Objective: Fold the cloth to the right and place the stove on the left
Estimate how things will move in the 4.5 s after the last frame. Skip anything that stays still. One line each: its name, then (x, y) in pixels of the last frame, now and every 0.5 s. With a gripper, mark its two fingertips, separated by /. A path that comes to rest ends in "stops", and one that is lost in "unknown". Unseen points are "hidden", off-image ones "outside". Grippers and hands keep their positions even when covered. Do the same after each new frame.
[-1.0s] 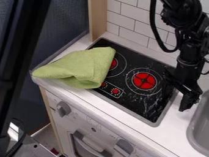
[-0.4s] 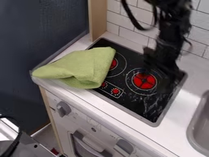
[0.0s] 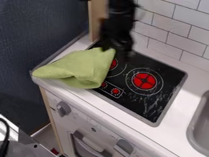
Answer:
green cloth: (81, 68) (81, 68) (81, 68) (83, 67) (94, 69) (113, 73) (128, 76) (130, 76) (131, 77) (134, 80)
black robot gripper: (103, 50)/(126, 59) (61, 62)/(75, 75) (53, 72)/(61, 81) (58, 70)/(63, 73) (99, 62)/(103, 64) (144, 70)/(148, 73) (171, 86)/(175, 89) (172, 94)/(177, 100) (170, 86)/(178, 104) (158, 59)/(173, 81)

